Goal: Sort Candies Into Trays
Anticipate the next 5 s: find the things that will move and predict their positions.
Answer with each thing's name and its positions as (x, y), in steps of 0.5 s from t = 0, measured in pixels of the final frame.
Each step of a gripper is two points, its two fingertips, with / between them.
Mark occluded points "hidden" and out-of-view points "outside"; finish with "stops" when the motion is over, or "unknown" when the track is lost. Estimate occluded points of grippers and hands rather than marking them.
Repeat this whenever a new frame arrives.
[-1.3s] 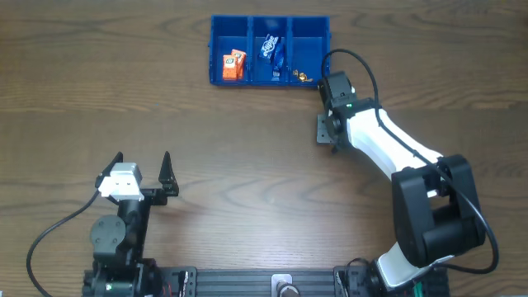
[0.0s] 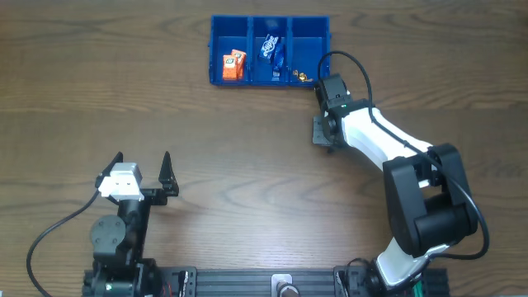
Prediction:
robot's right gripper: (328, 134)/(334, 135) (313, 106)/(320, 106) (311, 22)/(317, 23) (300, 33)/(320, 33) (327, 52)/(349, 53) (353, 126)/(374, 128) (351, 131)/(370, 133) (354, 134)/(373, 137) (358, 136)/(368, 138) (359, 134)/(364, 135) (321, 71)/(327, 71)

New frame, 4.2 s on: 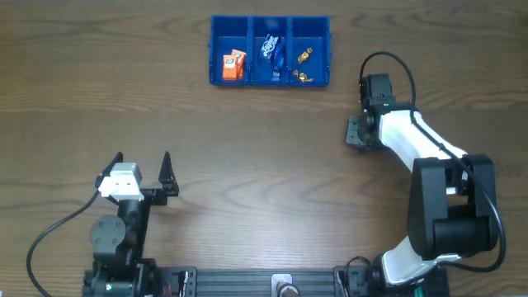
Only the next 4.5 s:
robot's right gripper: (360, 136)/(367, 137) (346, 128)/(351, 129) (320, 19)/(326, 19) (307, 37)/(317, 37) (297, 37)/(336, 36) (364, 74)/(414, 78) (370, 141)/(414, 145) (364, 148)/(408, 147) stops

